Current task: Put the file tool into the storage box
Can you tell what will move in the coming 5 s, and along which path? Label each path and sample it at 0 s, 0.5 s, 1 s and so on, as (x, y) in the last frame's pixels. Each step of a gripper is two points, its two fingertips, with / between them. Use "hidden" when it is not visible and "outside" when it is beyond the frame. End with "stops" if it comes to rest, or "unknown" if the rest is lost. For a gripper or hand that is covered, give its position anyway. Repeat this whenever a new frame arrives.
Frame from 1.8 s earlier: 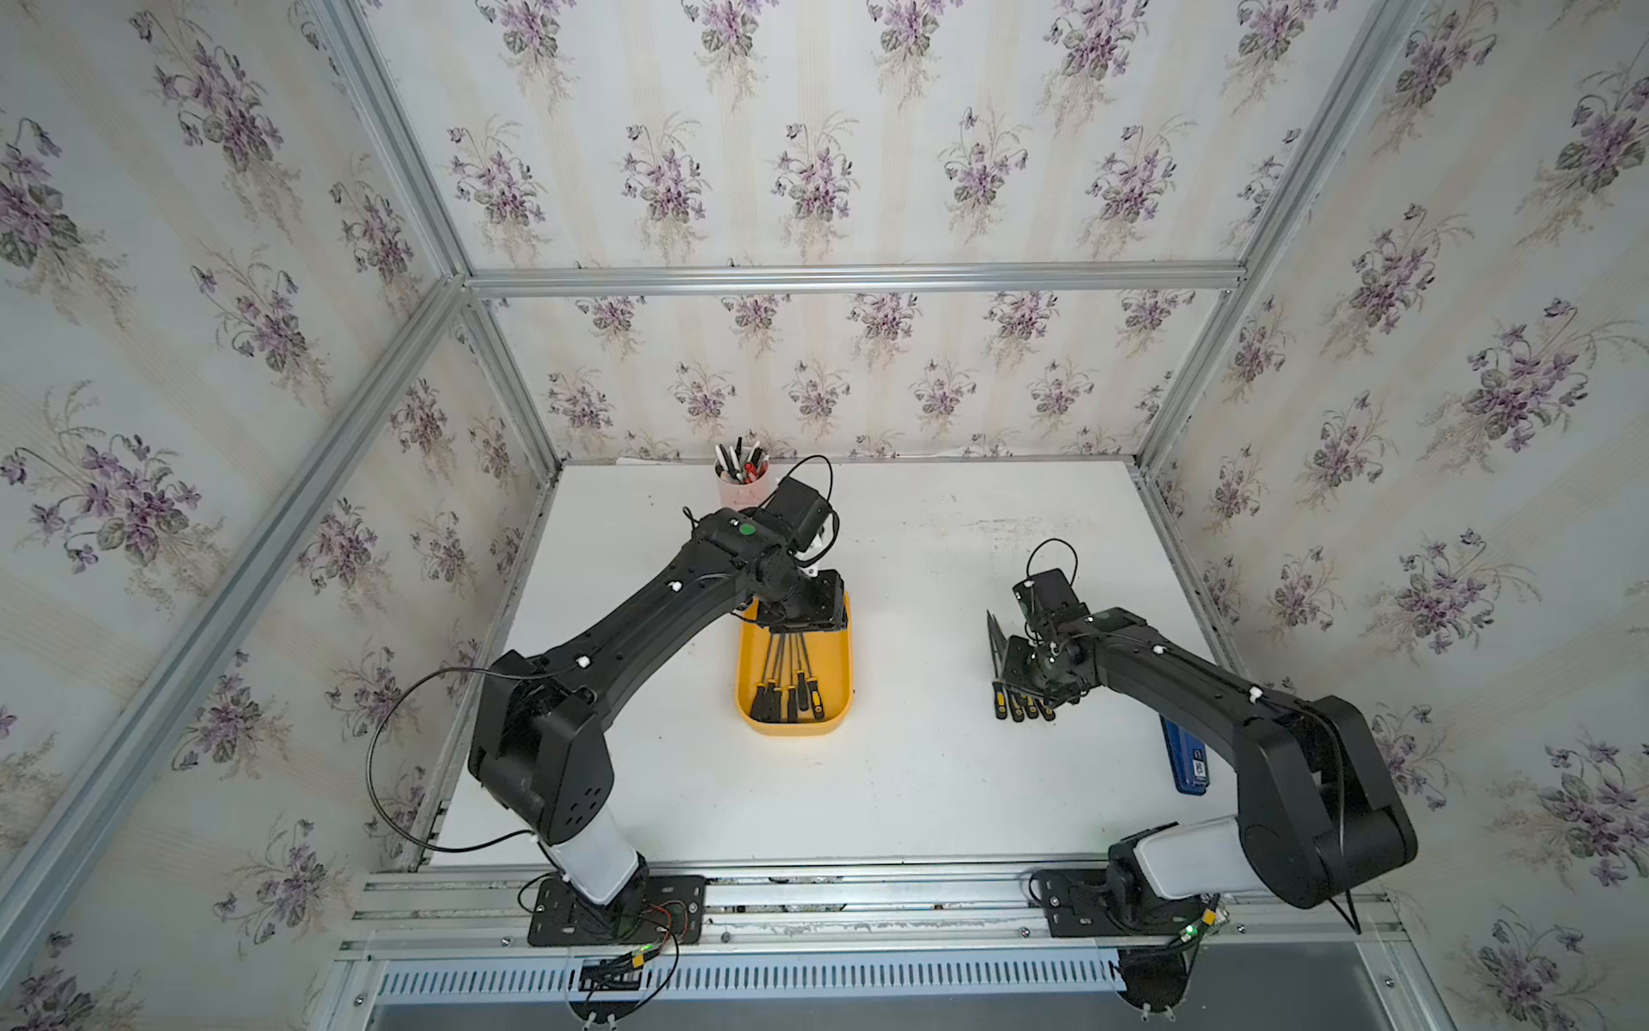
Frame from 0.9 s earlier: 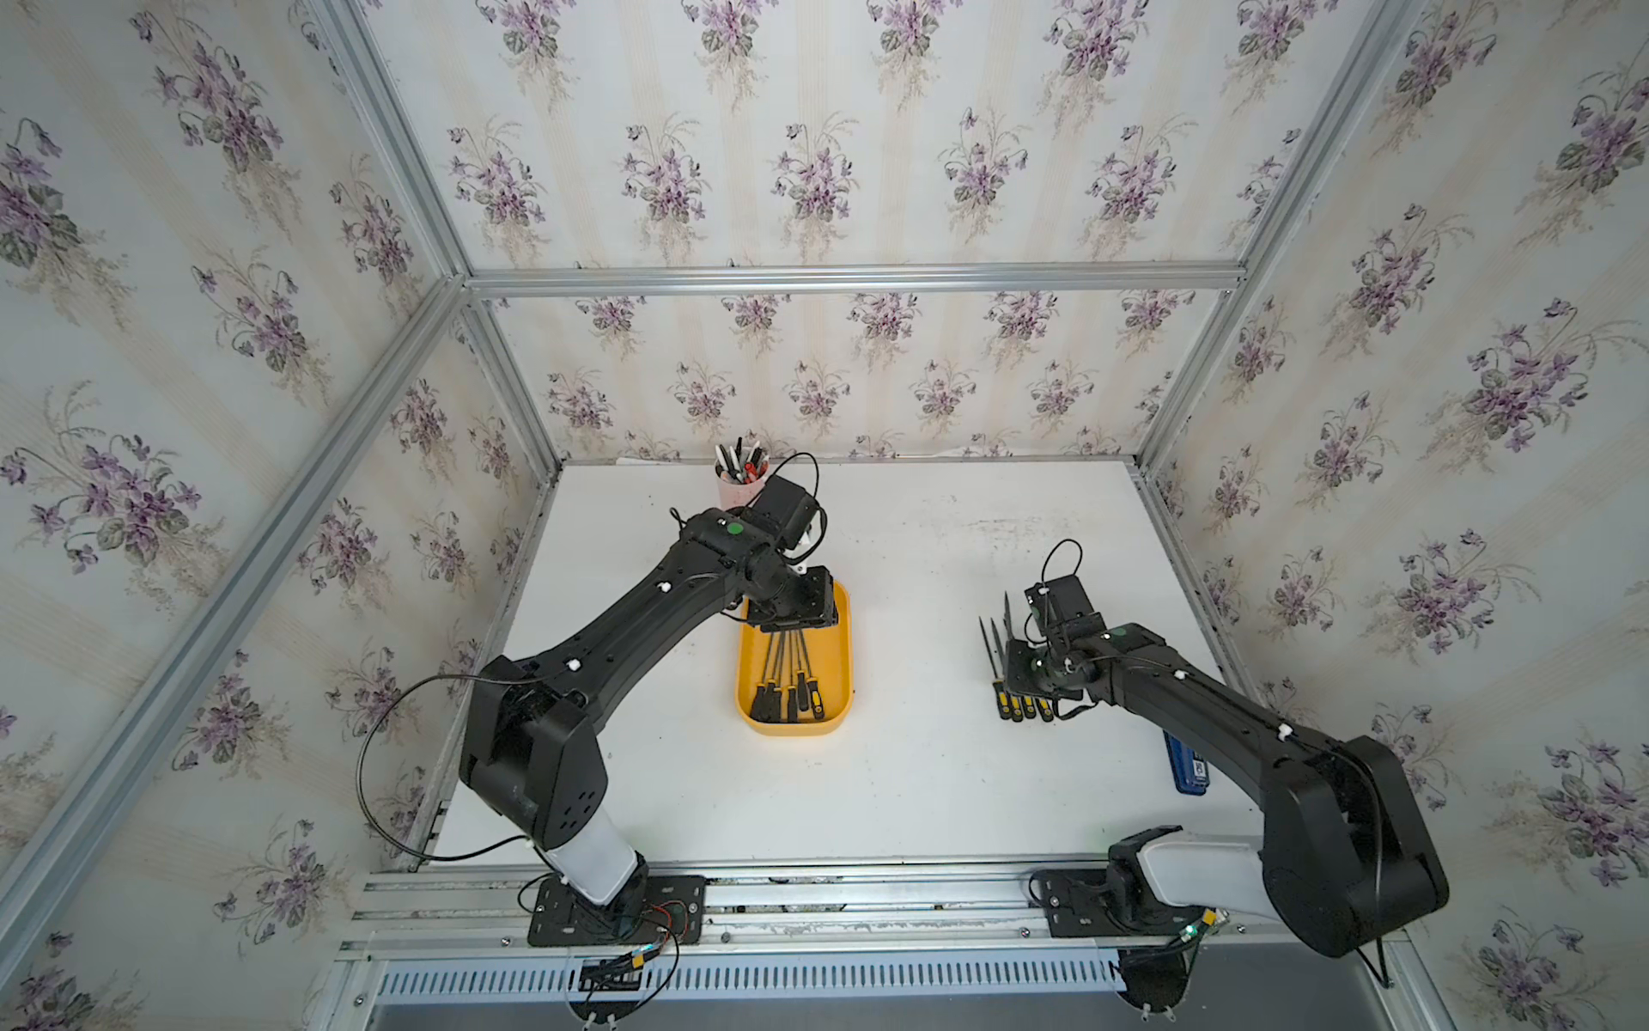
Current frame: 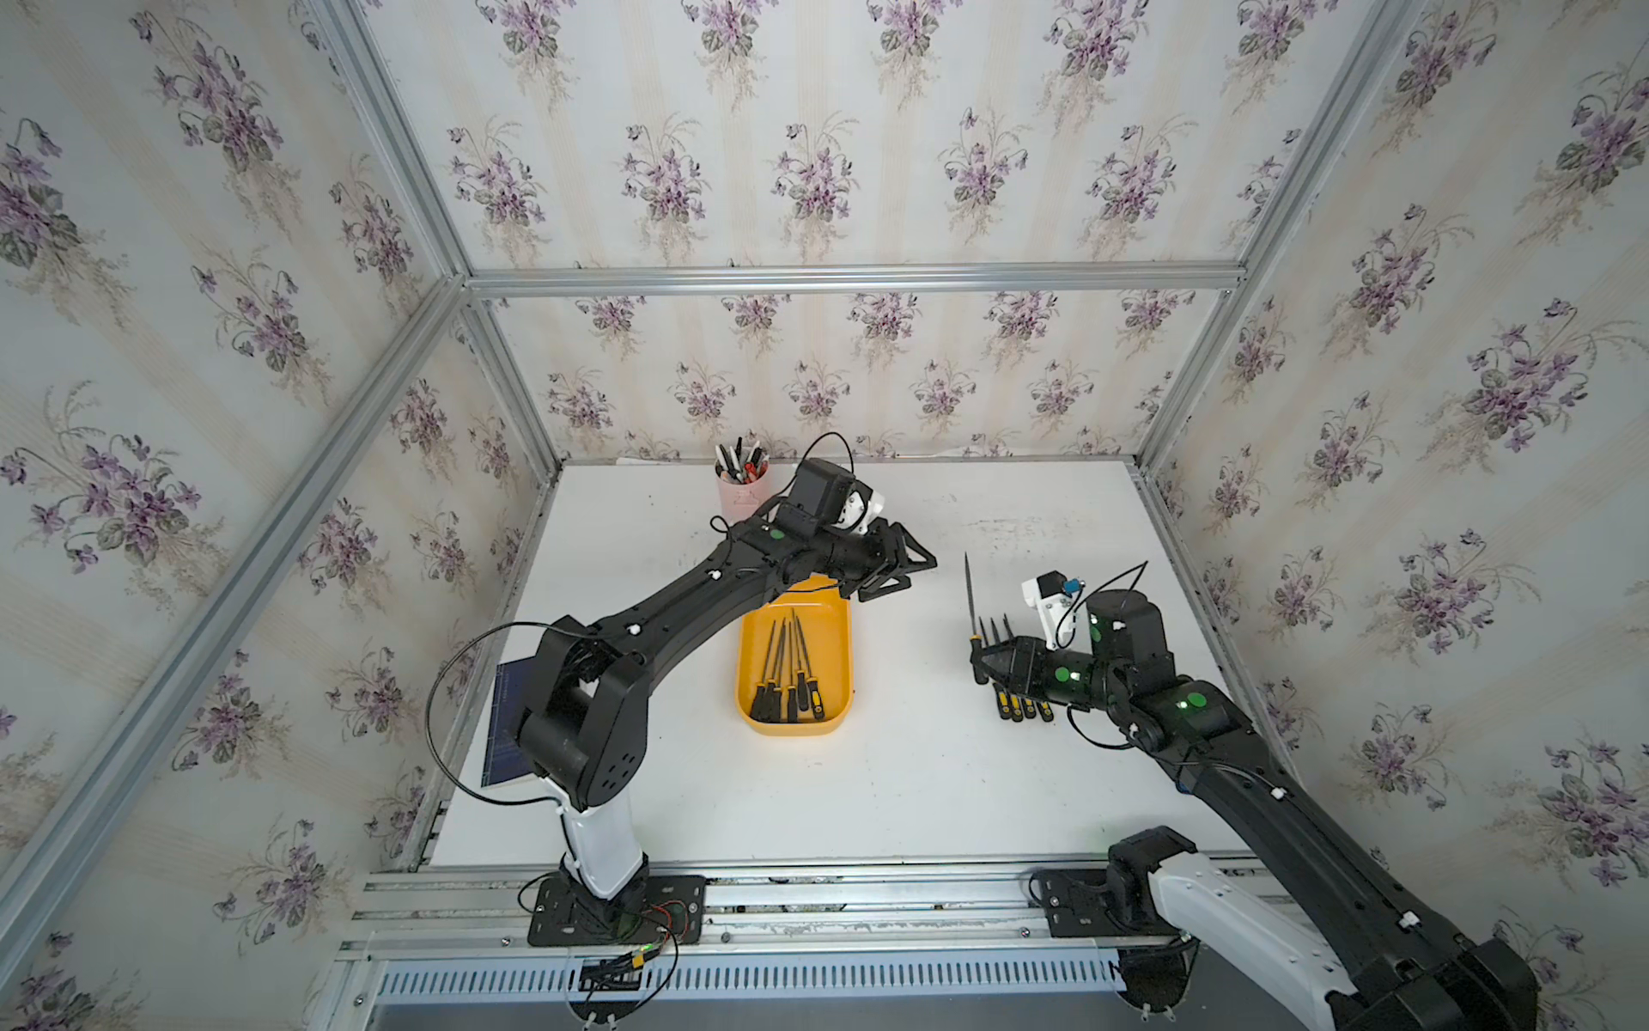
file with black and yellow handle: (974, 619) (961, 624) (948, 631) (930, 637) (888, 637) (847, 637) (814, 640) (814, 655) (822, 665) (821, 650) (820, 635)
robot's left gripper: (911, 581)/(935, 563) (944, 576)/(963, 562) (948, 581)/(951, 579) (923, 582)/(924, 581) (812, 563)/(813, 563) (809, 580)/(810, 580) (819, 593)/(820, 593) (822, 609)/(822, 609) (821, 613)/(822, 613) (819, 600)/(820, 599) (825, 582)/(825, 582)

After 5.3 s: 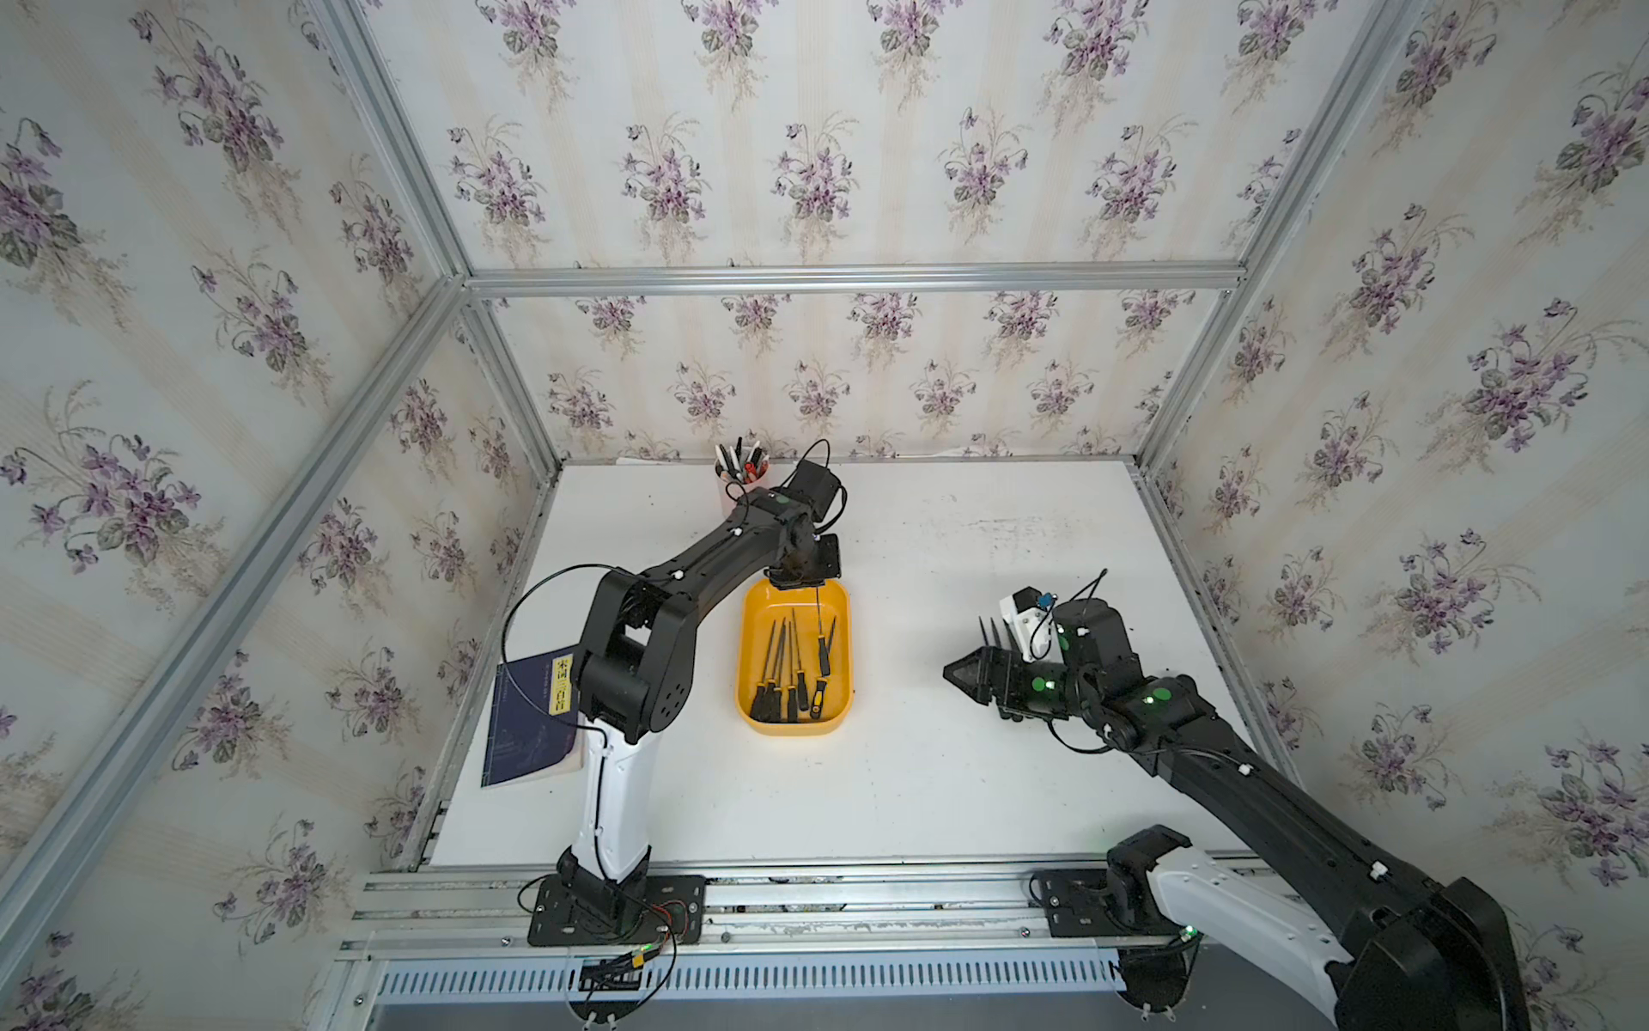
file with black and yellow handle: (819, 626) (814, 631) (813, 628) (827, 640) (827, 656) stops
robot's left gripper: (819, 580)/(819, 580) (810, 583)/(811, 583) (809, 578)/(810, 578) (831, 593)/(832, 593) (834, 610)/(834, 610) (833, 619)/(834, 619) (824, 621)/(833, 621) (821, 601)/(842, 601) (824, 571)/(855, 569) (825, 564)/(856, 561) (819, 583)/(850, 579)
robot's right gripper: (945, 672)/(979, 682) (943, 666)/(977, 676) (943, 666)/(977, 676) (943, 668)/(976, 678) (943, 671)/(977, 681) (943, 671)/(977, 681) (944, 671)/(978, 681) (946, 669)/(980, 679) (969, 670)/(1011, 687) (1030, 697)/(1068, 719) (1036, 692)/(1063, 706)

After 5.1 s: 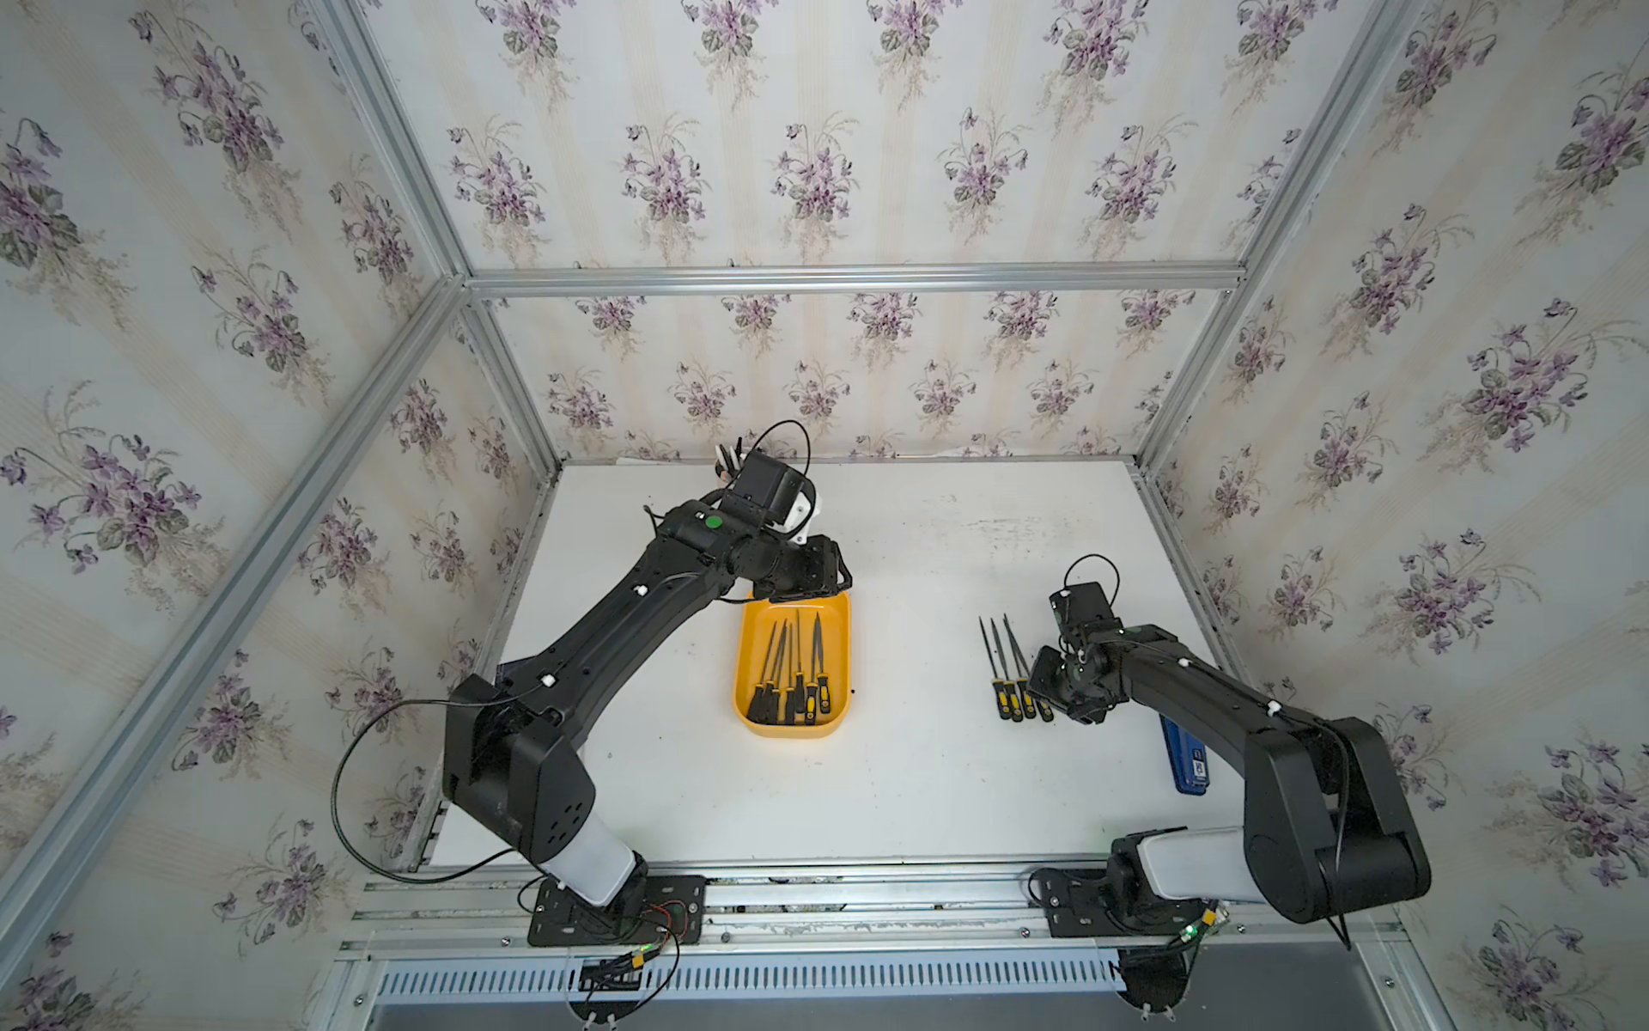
file with black and yellow handle: (1028, 668) (1026, 668) (1036, 683) (1036, 683) (1038, 683) (1040, 683) (1049, 680) (1053, 678) (1007, 652) (950, 626) (920, 629)
robot's left gripper: (818, 586)/(849, 582) (814, 589)/(845, 584) (812, 591)/(843, 586) (812, 596)/(843, 591) (812, 601)/(842, 595) (813, 602)/(843, 596) (812, 607)/(842, 601) (811, 611)/(841, 605) (856, 585)/(880, 574) (891, 571)/(911, 554) (900, 577)/(918, 563)
robot's right gripper: (1033, 690)/(1060, 704) (1029, 688)/(1050, 698) (1037, 702)/(1056, 713) (1040, 712)/(1062, 724) (1036, 705)/(1057, 717) (1044, 718)/(1066, 730) (1040, 718)/(1061, 730) (1051, 724)/(1057, 728) (1032, 672)/(1040, 676) (934, 681)/(940, 683) (909, 678)/(916, 680)

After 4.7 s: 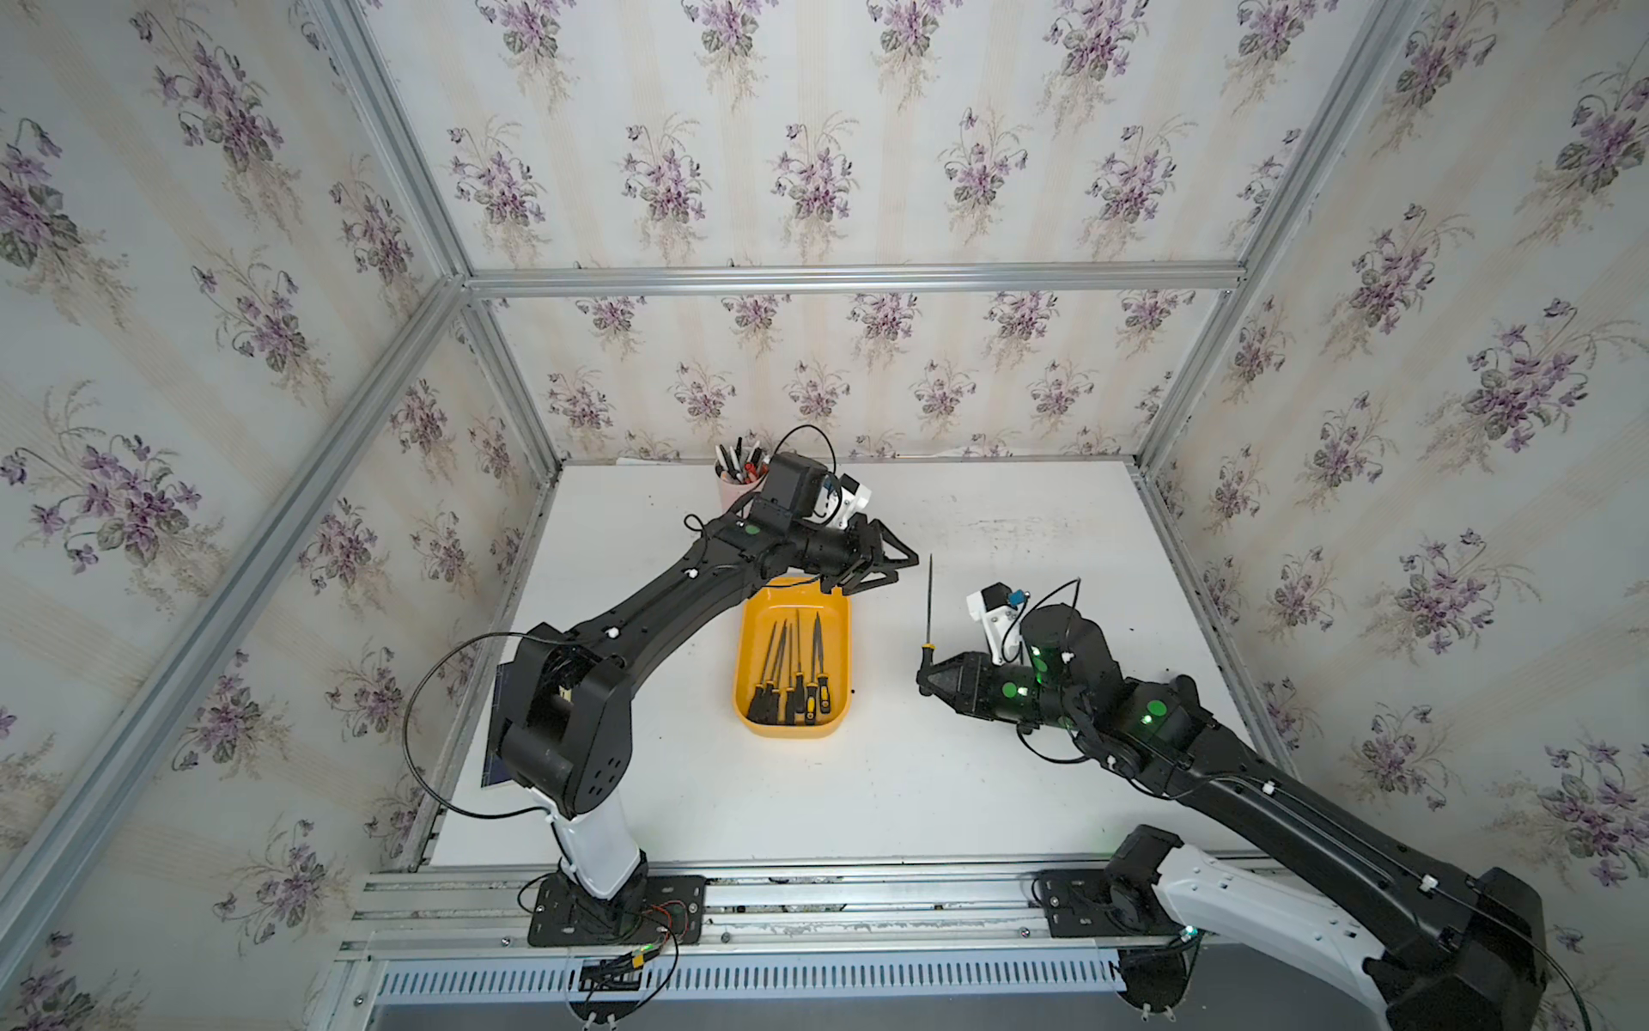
file with black and yellow handle: (928, 626) (915, 631) (906, 638) (891, 643) (829, 636) (772, 632) (755, 650) (756, 662) stops
robot's left gripper: (897, 575)/(916, 560) (897, 582)/(917, 570) (901, 590)/(908, 586) (899, 596)/(900, 596) (862, 578)/(863, 578) (780, 586)/(781, 586) (763, 612)/(764, 611) (762, 622)/(763, 622) (764, 634)/(765, 634) (758, 639)/(766, 639) (755, 625)/(772, 624)
robot's right gripper: (919, 677)/(926, 679) (906, 679)/(913, 680) (896, 680)/(903, 682) (897, 686)/(904, 688) (888, 665)/(927, 673) (896, 670)/(935, 678) (903, 669)/(943, 675) (908, 680)/(949, 686) stops

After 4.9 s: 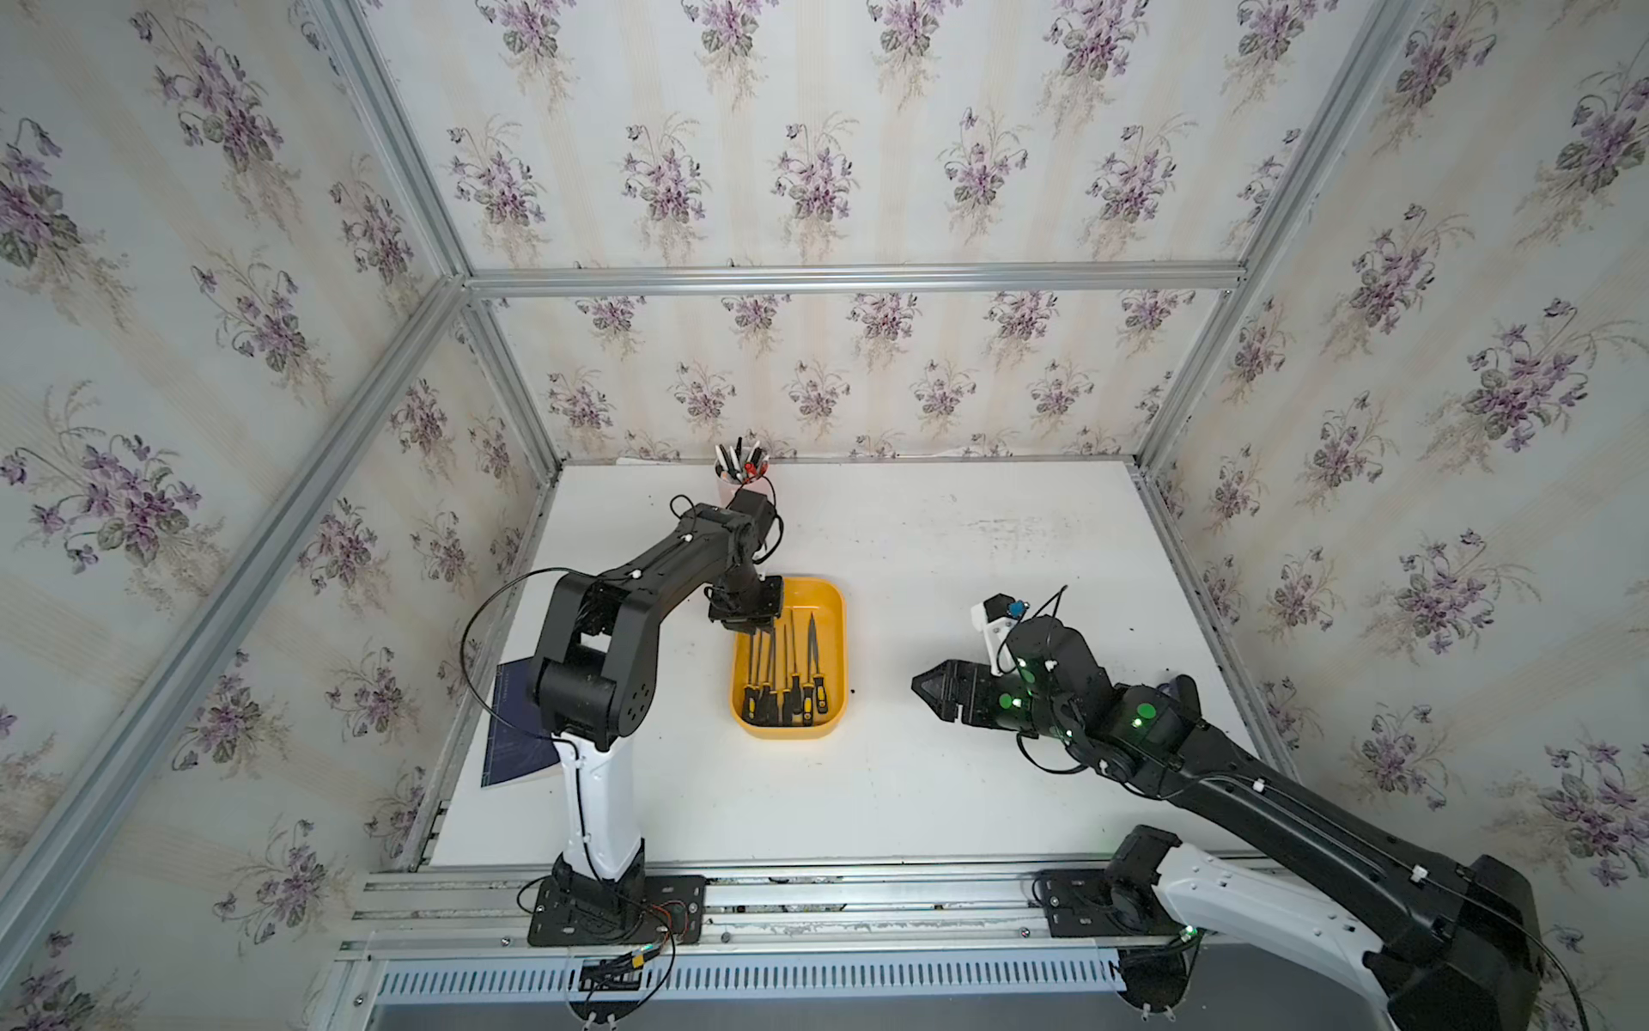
file with black and yellow handle: (1023, 680) (1023, 680) (1023, 680) (1022, 680) (1019, 680) (1020, 685) (1019, 684) (1019, 682) (1028, 678) (1028, 656) (1007, 624)
robot's left gripper: (755, 631)/(770, 631) (766, 583)/(792, 581) (821, 581)/(848, 579) (823, 592)/(850, 589) (821, 600)/(848, 597) (821, 602)/(848, 599) (820, 610)/(846, 606) (820, 609)/(847, 605) (819, 611)/(846, 608) (834, 597)/(860, 593) (919, 567)/(944, 553)
robot's right gripper: (914, 683)/(955, 690) (978, 672)/(1020, 695) (1012, 708)/(1043, 723) (1020, 705)/(1041, 714) (1013, 698)/(1029, 705) (1021, 714)/(1045, 724) (1019, 732)/(1044, 743) (1021, 725)/(1043, 733) (1027, 723)/(1038, 726) (1021, 691)/(1032, 694) (994, 679)/(1002, 682)

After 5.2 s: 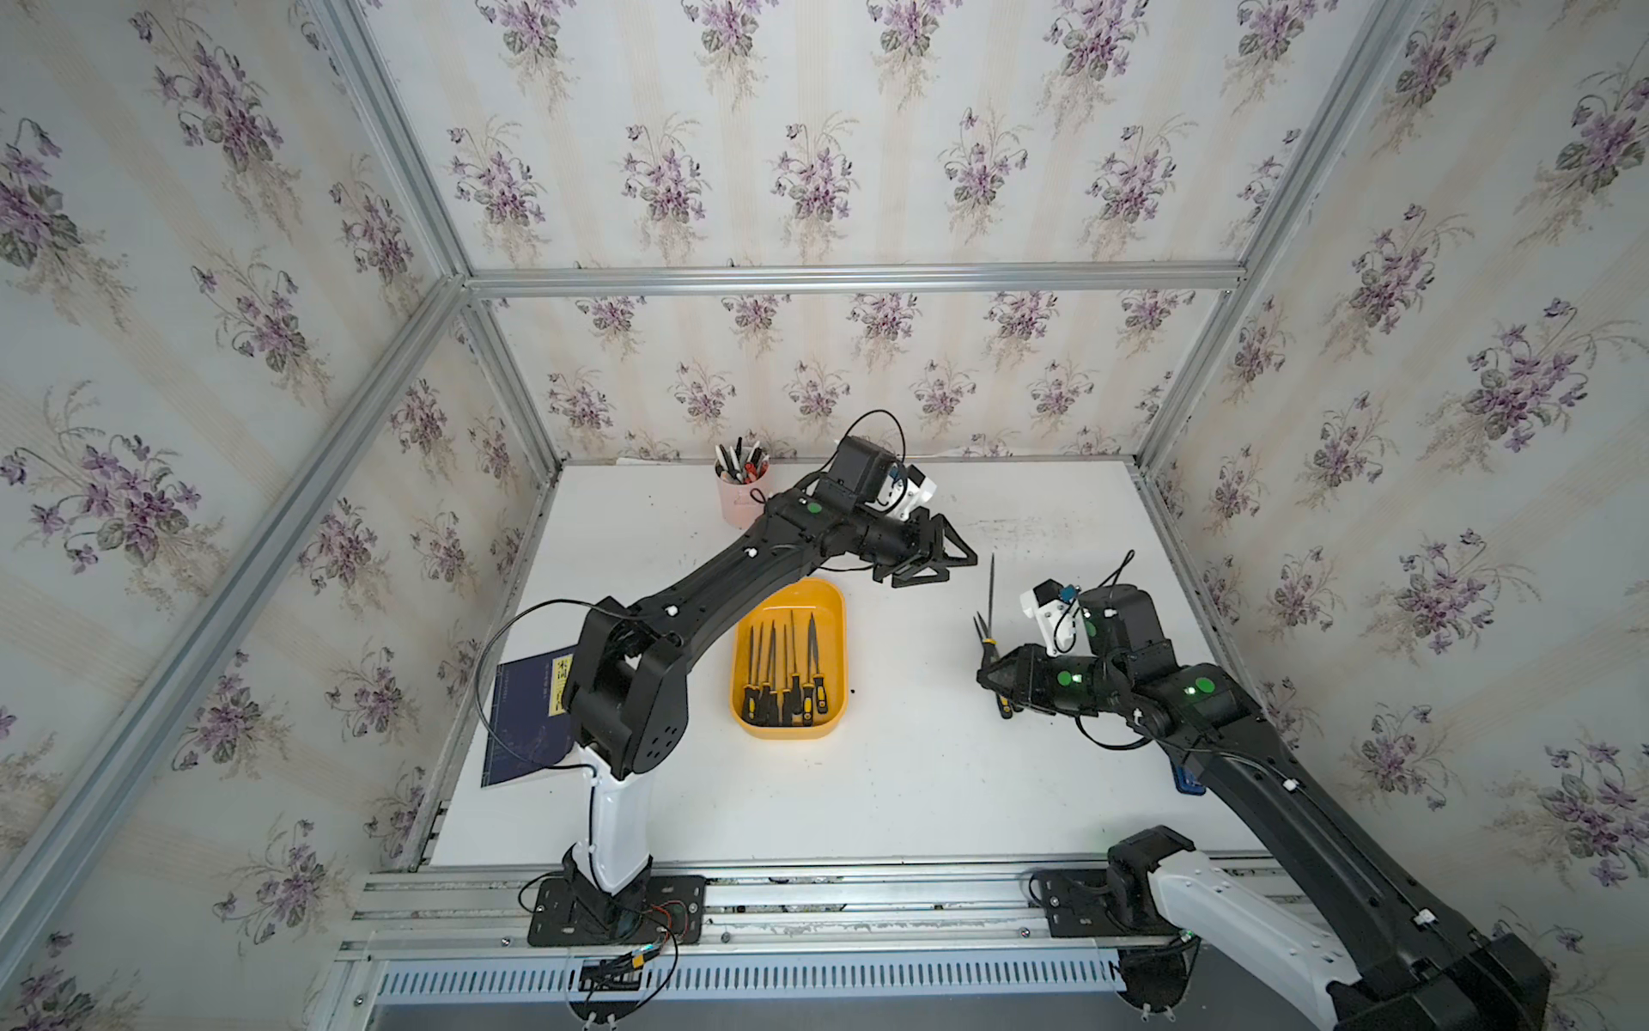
file with black and yellow handle: (989, 621) (964, 626) (948, 639) (832, 621) (785, 652) (769, 671) stops
robot's left gripper: (949, 572)/(974, 558) (956, 592)/(980, 582) (953, 594)/(955, 594) (833, 576)/(834, 576) (785, 613)/(786, 613) (774, 641)/(775, 641) (762, 645)/(780, 642) (766, 582)/(793, 576) (788, 579)/(817, 572) stops
robot's right gripper: (979, 677)/(987, 679) (957, 677)/(965, 679) (942, 681)/(959, 685) (933, 667)/(970, 675) (935, 668)/(972, 676) (938, 674)/(975, 682) (957, 677)/(1001, 688) (992, 695)/(1035, 704) (1013, 702)/(1049, 710) (1010, 709)/(1044, 716) (1006, 694)/(1037, 699)

